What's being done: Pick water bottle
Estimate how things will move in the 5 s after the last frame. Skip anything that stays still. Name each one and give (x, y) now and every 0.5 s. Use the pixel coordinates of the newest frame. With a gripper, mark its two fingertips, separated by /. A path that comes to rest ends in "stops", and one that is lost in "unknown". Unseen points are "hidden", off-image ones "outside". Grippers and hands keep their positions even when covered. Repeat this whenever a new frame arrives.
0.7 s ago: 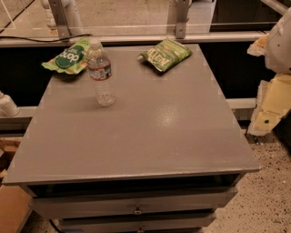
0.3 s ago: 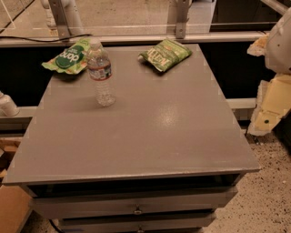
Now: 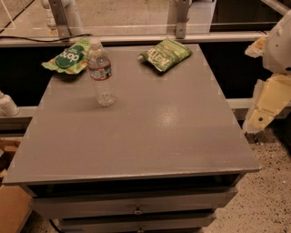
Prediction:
robot gripper: (246, 130)/(246, 53) (224, 132)/(229, 64) (204, 134)/(214, 69) (193, 135)/(205, 71) (180, 133)/(195, 70) (158, 127)/(177, 67) (130, 118)/(153, 62) (122, 117)/(148, 63) (114, 117)/(142, 64) (108, 120)/(140, 72) (100, 116)/(134, 72)

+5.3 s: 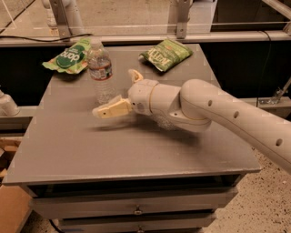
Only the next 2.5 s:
clear plastic water bottle: (100, 75) (100, 75) (100, 75) (104, 70) (106, 67) (107, 66)
robot gripper: (94, 112)/(130, 71) (87, 102)/(121, 71) (89, 88)/(109, 73) (93, 84)/(112, 72) (93, 82)/(114, 71) (92, 81)/(115, 70)

